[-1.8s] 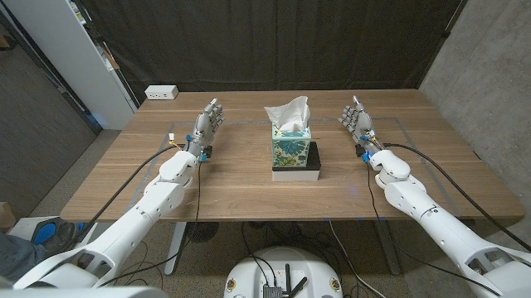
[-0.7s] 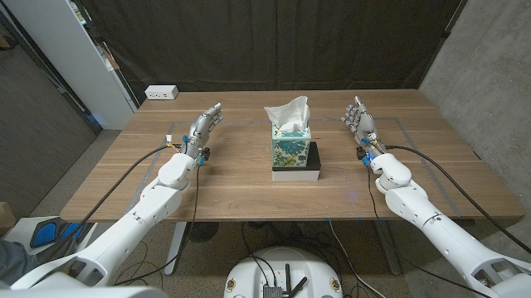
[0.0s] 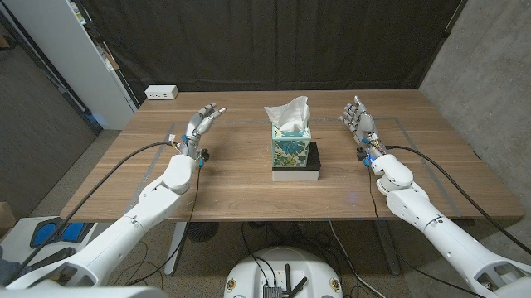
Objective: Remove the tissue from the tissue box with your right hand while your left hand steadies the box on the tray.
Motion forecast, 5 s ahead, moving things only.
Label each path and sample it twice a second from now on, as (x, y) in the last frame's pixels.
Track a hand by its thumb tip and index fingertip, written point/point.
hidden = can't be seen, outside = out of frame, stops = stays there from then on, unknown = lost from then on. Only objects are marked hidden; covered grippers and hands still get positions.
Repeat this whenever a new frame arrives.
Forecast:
left robot hand: (226, 108)/(216, 104) (228, 113)/(213, 104) (227, 115)/(211, 103) (229, 117)/(212, 103) (229, 121)/(213, 108) (227, 128)/(212, 113) (229, 136)/(213, 120) (231, 144)/(216, 124) (235, 147)/(221, 123) (240, 147)/(227, 119) (247, 146)/(235, 116)

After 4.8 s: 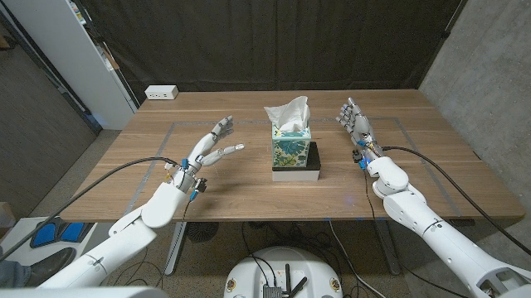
left robot hand: (244, 147)/(231, 117) (251, 145)/(240, 116) (257, 144)/(249, 115) (264, 143)/(257, 114) (268, 145)/(263, 116) (271, 146)/(268, 117) (275, 148)/(272, 118) (279, 148)/(276, 119) (282, 147)/(278, 121) (280, 147)/(277, 121) (279, 144)/(276, 118)
right robot hand: (349, 99)/(344, 105) (350, 97)/(344, 104) (351, 96)/(344, 102) (352, 94)/(344, 101) (353, 96)/(345, 102) (354, 98)/(346, 103) (356, 99)/(348, 105) (359, 101)/(351, 106) (363, 102)/(355, 107) stops

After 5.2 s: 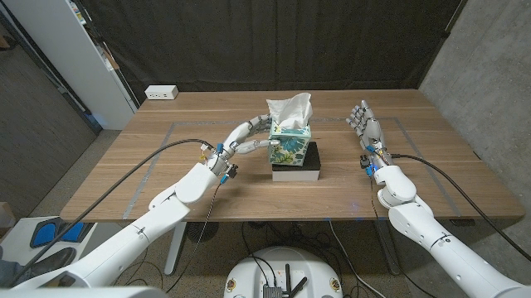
green floral tissue box: (290, 142) (288, 134) (286, 128) stops
white tissue: (290, 111) (287, 101) (285, 93) (283, 88) stops
left robot hand: (279, 142)/(276, 117) (277, 135)/(273, 108) (276, 129)/(271, 103) stops
right robot hand: (363, 101)/(356, 106) (363, 100)/(355, 106) (361, 99)/(354, 104) (360, 98)/(352, 104) (360, 100)/(352, 106) (361, 105)/(353, 110) (363, 110)/(354, 115) (363, 114)/(354, 119) (362, 117)/(353, 121) (362, 115)/(353, 118) (364, 111)/(355, 114)

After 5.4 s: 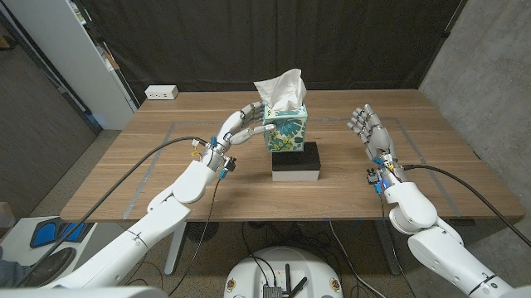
right robot hand: (367, 105)/(357, 109) (369, 94)/(359, 99) (374, 82)/(363, 87) (380, 68)/(368, 73) (385, 59)/(375, 62) (375, 70)/(379, 54) (371, 68)/(381, 50) (371, 56)/(382, 49) (366, 62)/(382, 48) (361, 67)/(381, 48) (356, 73)/(380, 47)

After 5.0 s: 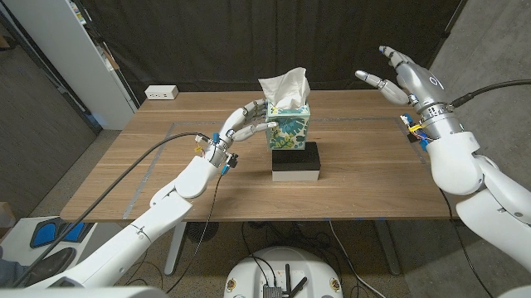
right robot hand: (356, 73)/(380, 47) (350, 72)/(372, 45) (339, 73)/(357, 44) (328, 73)/(343, 43) (317, 74)/(329, 42) (306, 76)/(316, 45) (299, 81)/(306, 51) (295, 85)/(299, 58) (294, 87)/(293, 66) (294, 88)/(292, 74) (296, 88)/(296, 78)

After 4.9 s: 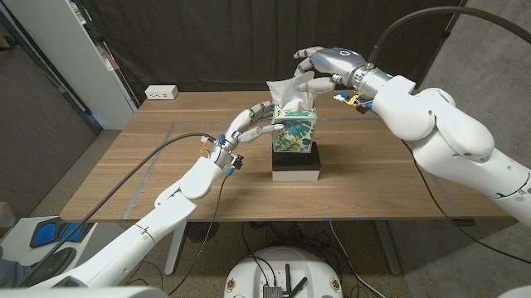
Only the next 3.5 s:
white tissue: (294, 92) (294, 91) (296, 90) (300, 89) (303, 87) (304, 84) (302, 79) (303, 74)
right robot hand: (295, 88)/(295, 78) (300, 89)/(300, 78) (302, 86)/(304, 75) (308, 81)/(306, 72) (314, 72)/(311, 65) (316, 64)/(312, 57) (315, 55)/(312, 47) (318, 45)/(314, 37)

